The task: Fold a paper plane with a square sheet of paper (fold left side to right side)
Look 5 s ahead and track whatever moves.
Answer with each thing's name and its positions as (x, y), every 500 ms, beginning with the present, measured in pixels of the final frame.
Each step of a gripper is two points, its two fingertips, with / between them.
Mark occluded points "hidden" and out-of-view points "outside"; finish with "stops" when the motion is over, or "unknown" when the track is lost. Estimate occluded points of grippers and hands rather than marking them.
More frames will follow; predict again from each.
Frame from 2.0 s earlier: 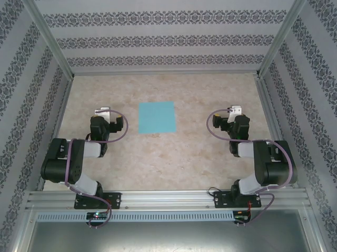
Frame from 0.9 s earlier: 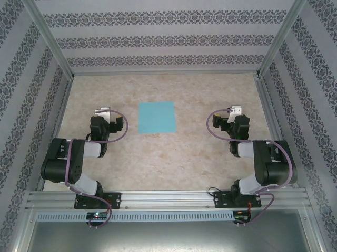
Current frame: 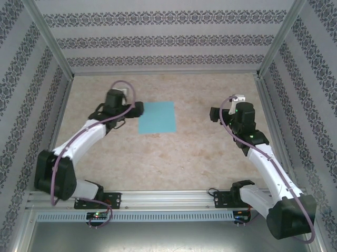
light blue paper sheet: (157, 117) (157, 117) (157, 124) (157, 136) (157, 141) (157, 142) (157, 142) (157, 141) (158, 137) (158, 131) (170, 110)
robot's left gripper: (122, 107)/(140, 107) (154, 114)/(170, 117) (155, 119)/(171, 123) (154, 140)/(171, 144) (145, 135)/(161, 133) (140, 149)/(151, 146) (139, 151)/(149, 149) (140, 151)/(149, 148) (137, 143)/(146, 139) (128, 129)/(136, 123) (137, 105)/(142, 104)
robot's right gripper: (215, 109)/(234, 110) (210, 119)/(228, 120) (210, 120)/(229, 121) (206, 123)/(225, 123) (179, 122)/(197, 121) (165, 128)/(181, 126) (163, 135)/(180, 131) (157, 140)/(173, 135) (161, 139)/(165, 139) (159, 130)/(161, 130) (176, 110)/(176, 110)

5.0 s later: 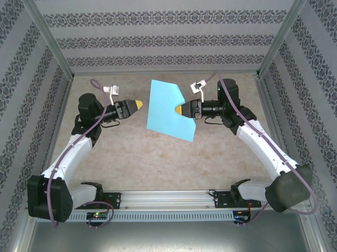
light blue paper sheet: (170, 110) (168, 111) (167, 127) (167, 137) (169, 138) (171, 139) stops
robot's left gripper: (137, 104)/(142, 104) (152, 104)/(153, 106) (152, 115)/(152, 115) (151, 138)/(151, 138) (151, 135)/(151, 135) (159, 131)/(164, 128) (169, 133)/(173, 131) (170, 133)/(173, 131) (168, 132)/(173, 131) (157, 134)/(165, 132) (162, 136)/(170, 135)
robot's right gripper: (176, 110)/(176, 110) (174, 111)/(175, 111) (187, 108)/(196, 109) (186, 128)/(187, 128) (178, 135)/(178, 135) (177, 136)/(177, 136) (181, 125)/(185, 127) (175, 127)/(180, 131) (174, 133)/(174, 133) (177, 133)/(177, 133) (175, 134)/(177, 135)

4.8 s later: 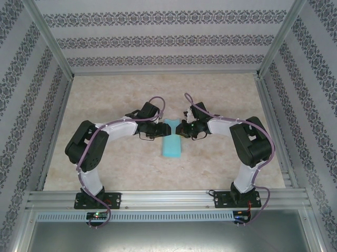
robot's right gripper: (176, 134)/(176, 134) (175, 134)/(178, 135) (187, 125)/(195, 127) (190, 128)/(199, 131) stops

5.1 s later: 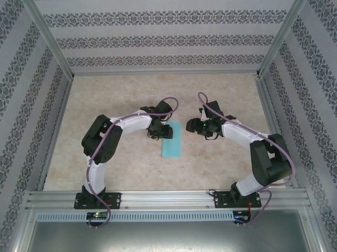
robot's left gripper: (161, 138)/(170, 139) (161, 138)/(170, 139) (161, 138)/(170, 139) (161, 138)/(170, 139) (161, 138)/(170, 139) (161, 138)/(170, 139) (161, 137)/(170, 138) (161, 123)/(169, 122) (172, 133)/(175, 133) (171, 138)/(174, 138) (167, 140)/(171, 139)
robot's right gripper: (188, 129)/(197, 132) (188, 129)/(197, 132) (187, 130)/(196, 132) (185, 132)/(190, 133) (180, 138)/(180, 138) stops

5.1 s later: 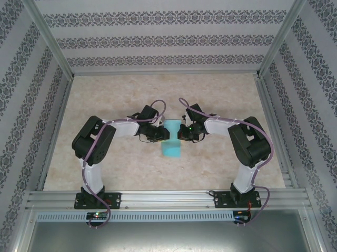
robot's left gripper: (166, 140)/(169, 139) (159, 135)/(162, 134) (168, 137)/(171, 136) (168, 138)/(171, 138) (168, 138)/(171, 138) (169, 139)/(171, 138) (169, 139)/(171, 138) (166, 146)/(169, 146) (166, 152)/(168, 152) (164, 157)/(167, 158) (166, 140)/(170, 140)
robot's right gripper: (179, 139)/(179, 139) (179, 139)/(179, 139) (179, 139)/(179, 139) (179, 139)/(179, 139) (179, 125)/(179, 125) (171, 128)/(171, 128) stops

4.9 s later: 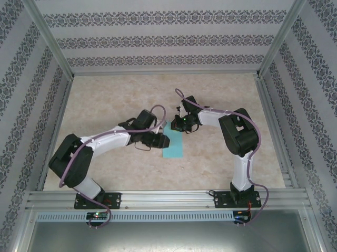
robot's left gripper: (165, 146)/(169, 146) (169, 142)/(172, 142) (168, 142)/(172, 142) (168, 142)/(172, 142) (168, 140)/(173, 139) (169, 132)/(173, 132) (167, 133)/(171, 133) (166, 126)/(170, 125) (161, 119)/(165, 118) (152, 109)/(157, 108) (159, 138)/(163, 137)
robot's right gripper: (172, 130)/(172, 130) (172, 129)/(172, 129) (176, 116)/(180, 116) (178, 149)/(178, 149) (176, 150)/(176, 150) (176, 150)/(176, 150) (177, 150)/(177, 150) (176, 150)/(176, 150) (176, 150)/(176, 150) (171, 146)/(175, 147) (182, 139)/(189, 142)

